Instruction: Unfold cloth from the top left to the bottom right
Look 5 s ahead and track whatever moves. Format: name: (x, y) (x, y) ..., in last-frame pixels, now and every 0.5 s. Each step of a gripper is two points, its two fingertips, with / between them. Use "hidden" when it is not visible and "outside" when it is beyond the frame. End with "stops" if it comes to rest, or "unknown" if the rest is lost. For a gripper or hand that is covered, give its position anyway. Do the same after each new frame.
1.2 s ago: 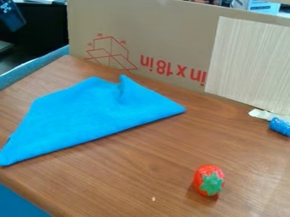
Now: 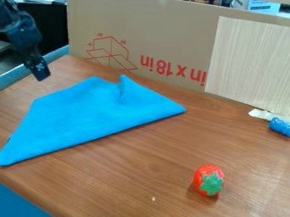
blue cloth: (86, 116) (86, 117) (86, 117) (86, 117) (86, 117) (88, 116) (89, 115) (89, 125) (93, 136) (99, 151) (99, 158)
black robot gripper: (44, 78)/(34, 71) (53, 84)/(44, 79) (61, 91)/(54, 86) (69, 95)/(62, 92) (69, 93)/(64, 93) (84, 86)/(71, 90) (107, 76)/(81, 87) (108, 127)/(71, 144) (105, 154)/(57, 176) (95, 187)/(39, 210) (91, 207)/(36, 215)

